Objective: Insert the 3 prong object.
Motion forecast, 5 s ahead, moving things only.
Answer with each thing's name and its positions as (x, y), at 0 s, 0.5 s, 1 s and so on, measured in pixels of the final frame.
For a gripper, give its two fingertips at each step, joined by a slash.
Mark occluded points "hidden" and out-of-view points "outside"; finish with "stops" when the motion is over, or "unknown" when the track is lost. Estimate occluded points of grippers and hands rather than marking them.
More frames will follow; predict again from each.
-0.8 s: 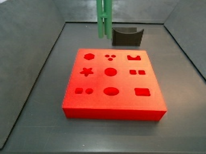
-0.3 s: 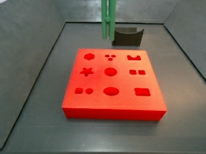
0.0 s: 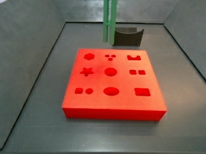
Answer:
green three-prong peg: (110, 18) (111, 21) (113, 22) (114, 26) (113, 29) (112, 29) (114, 29) (115, 29) (114, 29) (113, 29) (112, 30)
gripper: outside (119, 2)/outside (120, 3)/outside (122, 14)/(113, 10) (117, 18)/(109, 15) (118, 17)/(108, 13) (118, 19)/(108, 15) (121, 19)/(111, 15) (121, 17)/(111, 14) (120, 18)/(109, 14) (118, 19)/(108, 15)

